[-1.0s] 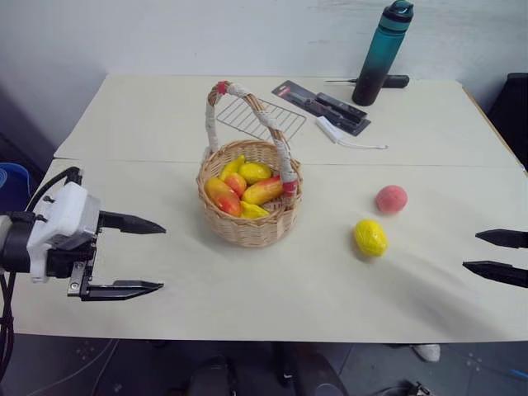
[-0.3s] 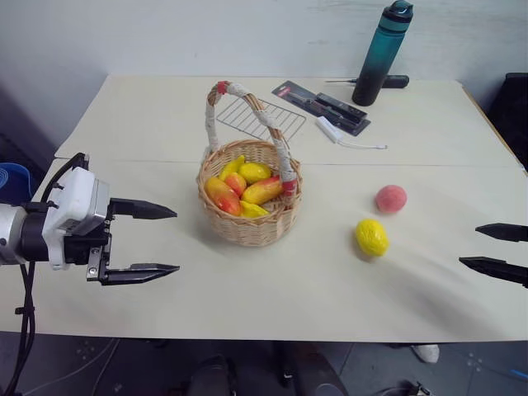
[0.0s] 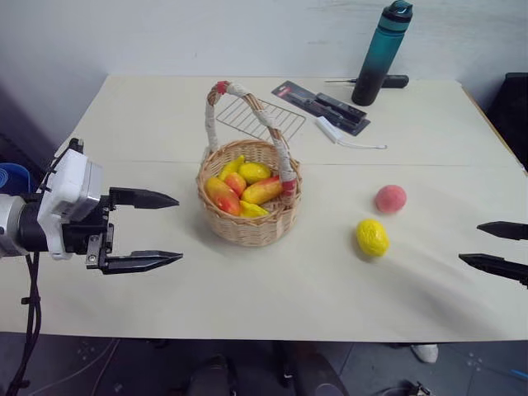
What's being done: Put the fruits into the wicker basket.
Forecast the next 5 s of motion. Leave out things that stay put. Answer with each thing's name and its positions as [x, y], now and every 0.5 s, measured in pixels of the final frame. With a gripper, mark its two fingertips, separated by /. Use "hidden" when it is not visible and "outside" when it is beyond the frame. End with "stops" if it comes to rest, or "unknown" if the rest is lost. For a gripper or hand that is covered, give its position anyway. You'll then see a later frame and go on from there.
yellow lemon: [371, 238] [371, 238] [373, 235] [325, 168] [283, 147] [263, 157] [243, 167] stops
pink peach: [391, 199] [391, 199] [391, 199] [382, 197] [380, 196] [380, 194] [380, 193] [370, 193] [348, 182] [312, 191] [275, 200]
left gripper: [179, 204]/[183, 255] [233, 220]/[229, 280] [239, 215]/[234, 273] [228, 197]/[230, 253] [232, 189]/[237, 244] [237, 184]/[243, 240] [242, 179]/[248, 235] [240, 175]/[247, 232] [230, 169]/[238, 225] [227, 166]/[236, 222] [224, 163]/[235, 218]
right gripper: [477, 227]/[458, 256] [384, 219]/[358, 239] [375, 223]/[351, 240] [328, 158]/[304, 180] [322, 141]/[299, 164] [360, 161]/[336, 177] [398, 180]/[374, 190] [379, 179]/[361, 187] [356, 167]/[342, 177] [334, 170]/[320, 191] [311, 174]/[297, 204]

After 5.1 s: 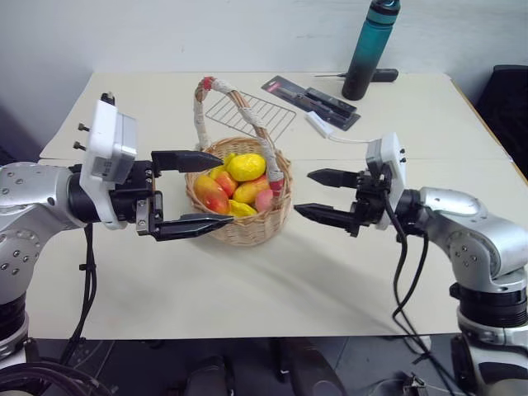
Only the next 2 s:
yellow lemon: [246, 167] [251, 169] [264, 173] [348, 177] [420, 185]
pink peach: [268, 202] [272, 203] [281, 206] [363, 215] [430, 226]
wicker basket: [240, 177] [244, 178] [255, 181] [343, 183] [416, 191]
left gripper: [224, 163]/[234, 218] [228, 159]/[238, 214] [232, 156]/[243, 211] [238, 159]/[247, 211] [243, 162]/[248, 211]
right gripper: [307, 175]/[293, 207] [277, 167]/[258, 190] [281, 179]/[276, 186] [375, 184]/[364, 194] [450, 192]/[432, 205]

